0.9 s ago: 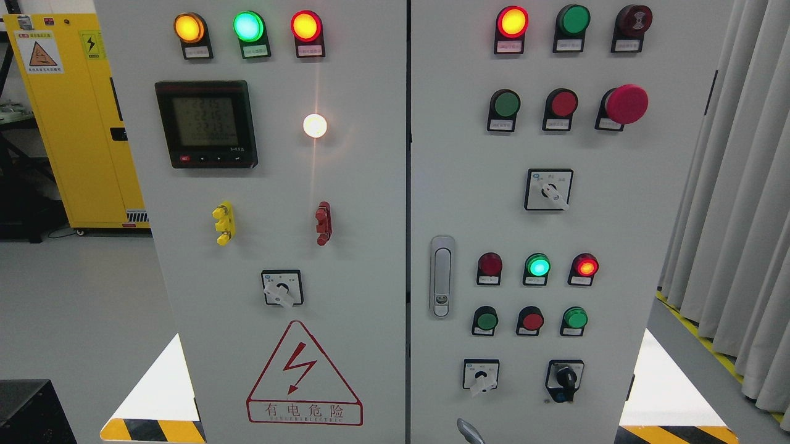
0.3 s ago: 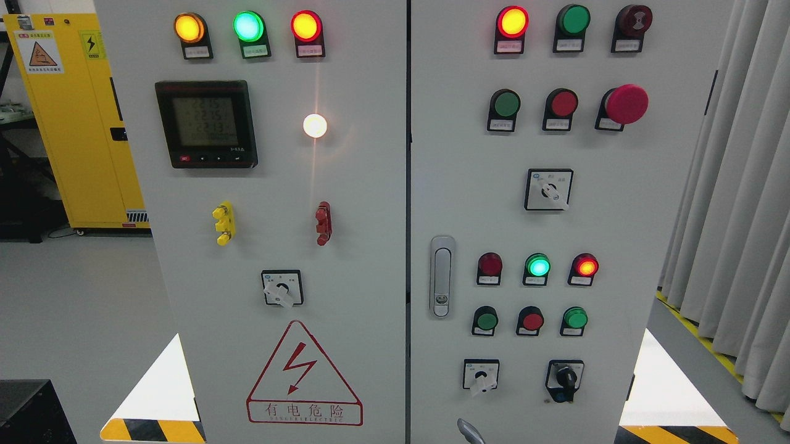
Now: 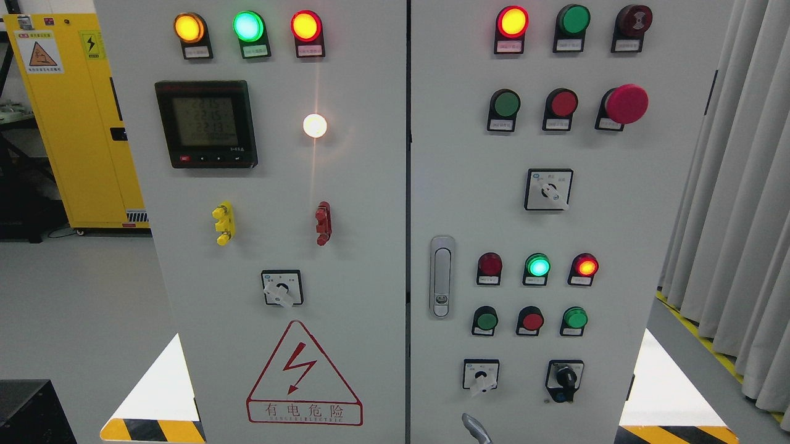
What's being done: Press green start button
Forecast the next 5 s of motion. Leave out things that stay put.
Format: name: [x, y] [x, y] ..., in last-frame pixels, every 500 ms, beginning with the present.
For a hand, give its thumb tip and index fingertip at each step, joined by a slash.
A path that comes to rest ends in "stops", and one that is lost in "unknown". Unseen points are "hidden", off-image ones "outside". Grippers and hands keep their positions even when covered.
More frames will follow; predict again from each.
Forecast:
robot hand: [465, 443]/[464, 416] [472, 443]/[470, 408] [475, 430]/[474, 384] [479, 414]/[477, 361] [483, 398]/[481, 338] [485, 389]/[482, 326] [485, 388]/[481, 328] [484, 384]/[481, 326] [484, 380]/[481, 323] stops

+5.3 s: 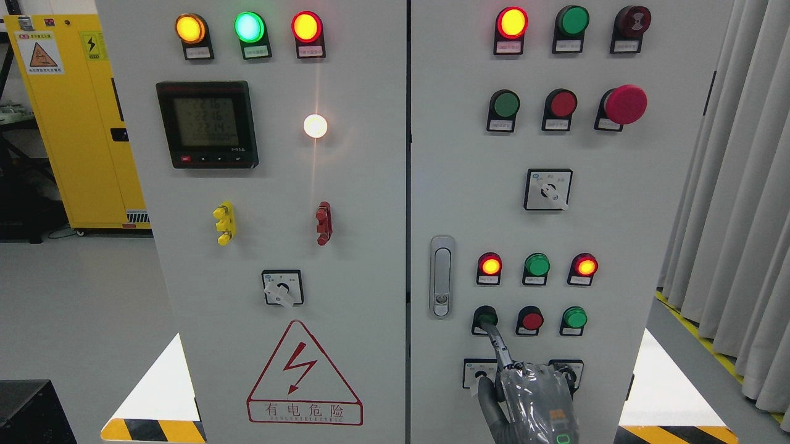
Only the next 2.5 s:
robot hand: [481, 376]/[483, 323] [486, 377]/[485, 319] [487, 386]/[489, 327] [486, 399]/[496, 339] [488, 408]/[506, 341] [491, 412]/[512, 338]

